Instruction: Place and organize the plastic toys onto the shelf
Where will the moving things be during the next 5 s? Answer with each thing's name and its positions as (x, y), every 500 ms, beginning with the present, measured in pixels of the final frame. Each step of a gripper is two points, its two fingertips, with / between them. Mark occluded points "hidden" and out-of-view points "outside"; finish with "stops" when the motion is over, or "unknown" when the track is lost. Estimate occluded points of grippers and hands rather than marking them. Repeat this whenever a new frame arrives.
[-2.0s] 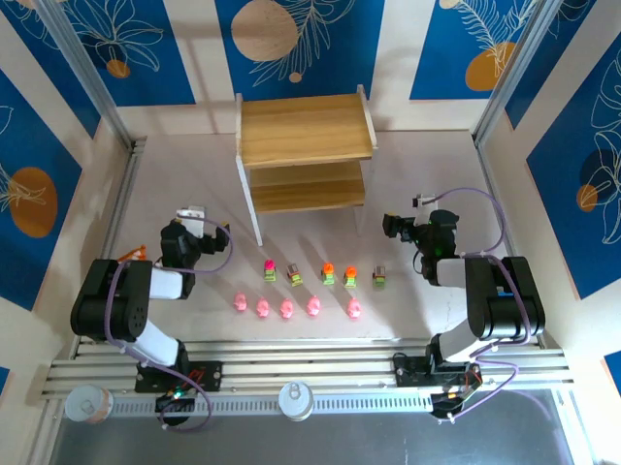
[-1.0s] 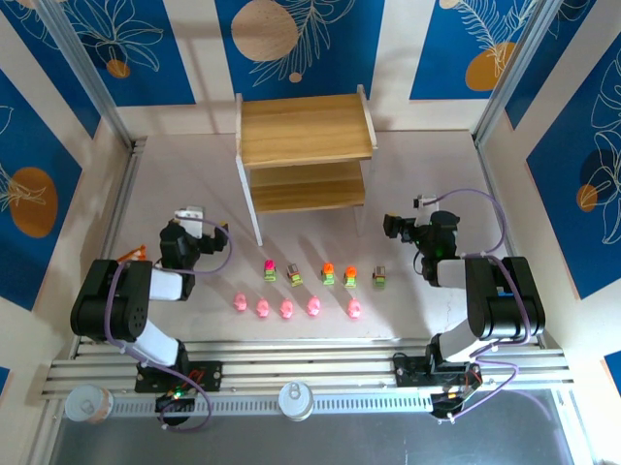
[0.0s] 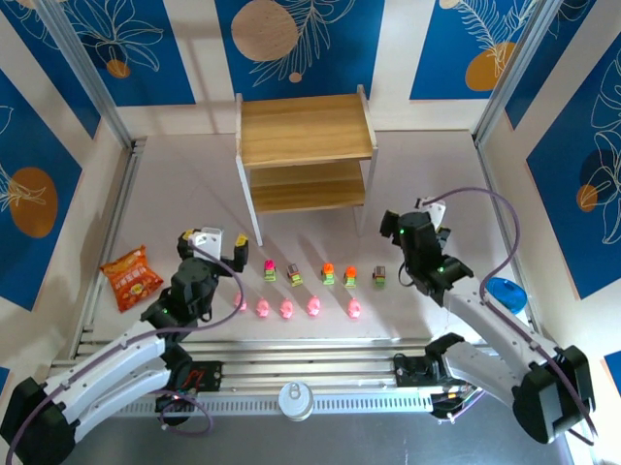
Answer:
robot's left gripper: (200, 231)/(239, 236) (203, 242)/(241, 248) (203, 245)/(241, 250) (203, 246)/(241, 251) (203, 246)/(241, 251) (204, 247)/(241, 251) (204, 247)/(241, 252) (207, 247)/(244, 253) (220, 244)/(255, 252) (232, 247)/(264, 258) (236, 247)/(268, 259)
robot's right gripper: (396, 214)/(432, 225) (362, 269)/(401, 270) (353, 299)/(382, 296) (347, 307)/(370, 307) (346, 309)/(366, 310) (346, 309)/(363, 310) (348, 308)/(361, 309) (351, 308)/(362, 308) (347, 283)/(358, 283) (348, 235)/(358, 235) (341, 208)/(351, 207)

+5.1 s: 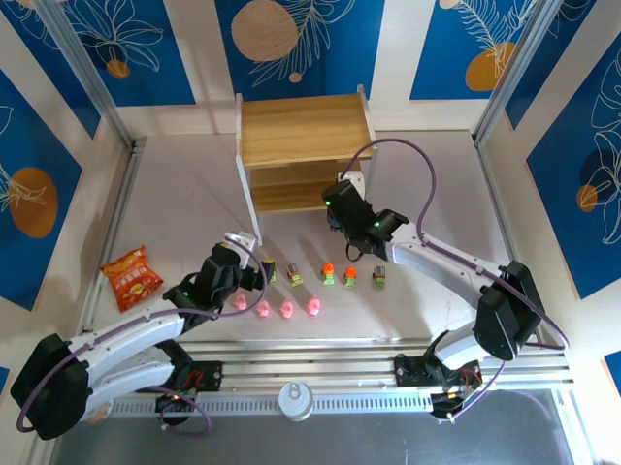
robot's left gripper: (236, 247)/(268, 259) (236, 247)/(268, 259) (236, 247)/(268, 259) (236, 247)/(268, 259) (237, 246)/(269, 258) (236, 246)/(268, 258) (237, 248)/(268, 259) (231, 264)/(264, 275) stops
robot's right gripper: (340, 206)/(350, 205) (339, 195)/(349, 195) (342, 191)/(352, 191) (341, 191)/(354, 191) (336, 191)/(355, 191) (337, 200)/(357, 200) (330, 246)/(351, 245) (318, 288)/(338, 286) (308, 303)/(330, 301) (305, 307)/(325, 305) (305, 306)/(322, 305)

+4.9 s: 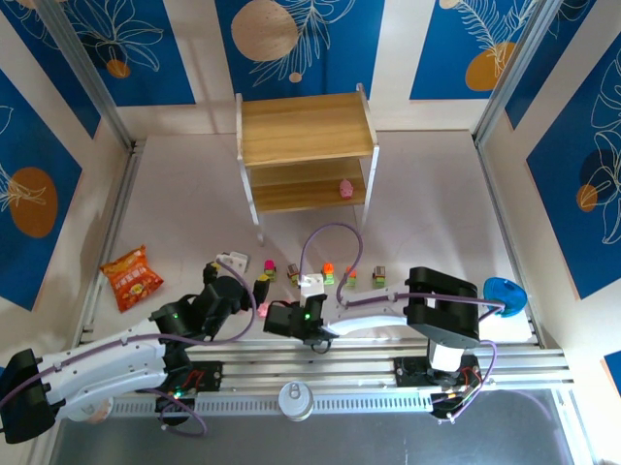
robot's left gripper: (228, 265)/(262, 276) (228, 265)/(262, 276) (228, 265)/(262, 276) (228, 265)/(262, 276) (228, 265)/(262, 276) (228, 266)/(263, 277) (233, 268)/(267, 281) (240, 269)/(273, 283) stops
robot's right gripper: (304, 306)/(321, 305) (306, 304)/(321, 304) (308, 306)/(320, 306) (310, 302)/(321, 302) (321, 271)/(331, 270) (320, 231)/(330, 229) (324, 212)/(334, 210) (325, 199)/(336, 197) (325, 195)/(336, 194) (328, 193)/(338, 192) (331, 188)/(343, 188)

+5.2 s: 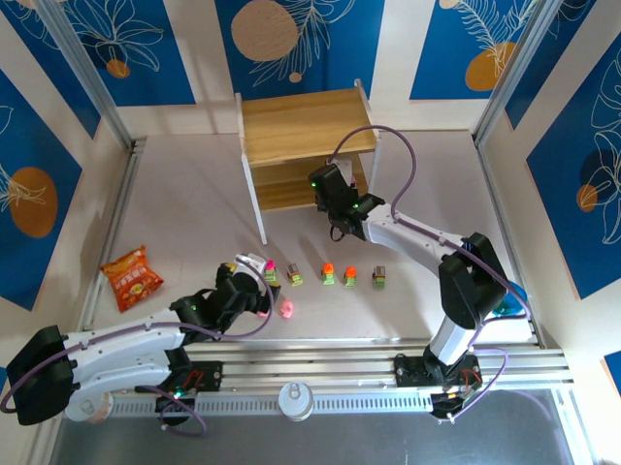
robot's left gripper: (240, 268)/(273, 282) (240, 268)/(273, 283) (240, 268)/(272, 283) (237, 268)/(269, 280) (235, 285)/(266, 294) (254, 291)/(285, 301) (267, 294)/(298, 301) (274, 303)/(303, 306) (279, 304)/(307, 306) (279, 304)/(306, 306) (277, 308)/(302, 308)
robot's right gripper: (329, 188)/(343, 188) (323, 189)/(343, 189) (326, 203)/(347, 202) (320, 252)/(339, 249) (332, 278)/(351, 274) (371, 270)/(389, 269) (373, 268)/(391, 267) (371, 267)/(387, 266) stops

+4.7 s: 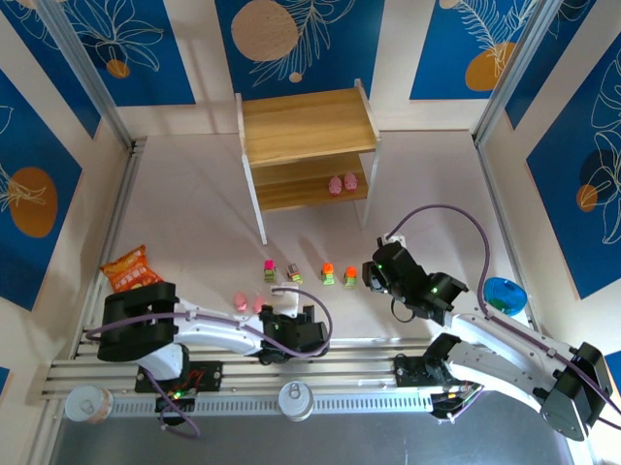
robot's left gripper: (278, 306)/(304, 307) (274, 310)/(299, 311) (275, 311)/(297, 310) (276, 310)/(291, 310) (281, 309)/(291, 309) (295, 290)/(306, 292) (300, 239)/(311, 240) (310, 210)/(321, 210) (308, 196)/(319, 196) (311, 192)/(322, 193) (310, 191)/(326, 193)

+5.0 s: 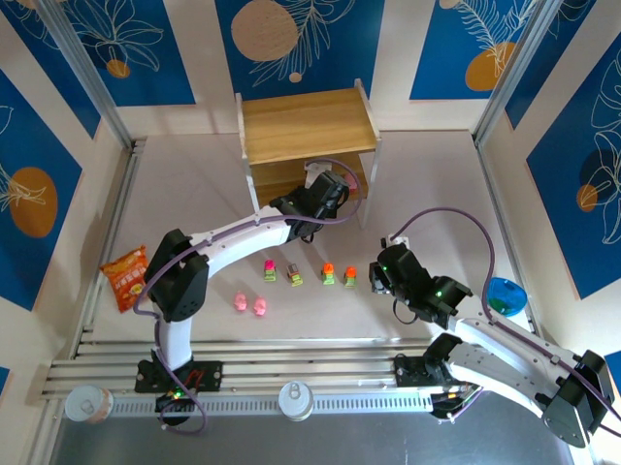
robot's left gripper: (310, 191)/(326, 193) (306, 191)/(325, 192) (301, 200)/(321, 202) (296, 228)/(316, 233) (262, 259)/(285, 264) (248, 288)/(270, 293) (245, 302)/(267, 303) (247, 303)/(269, 302) (249, 305)/(270, 303) stops
robot's right gripper: (375, 266)/(381, 266) (375, 266)/(381, 266) (375, 266)/(381, 266) (374, 266)/(381, 266) (363, 271)/(375, 269) stops

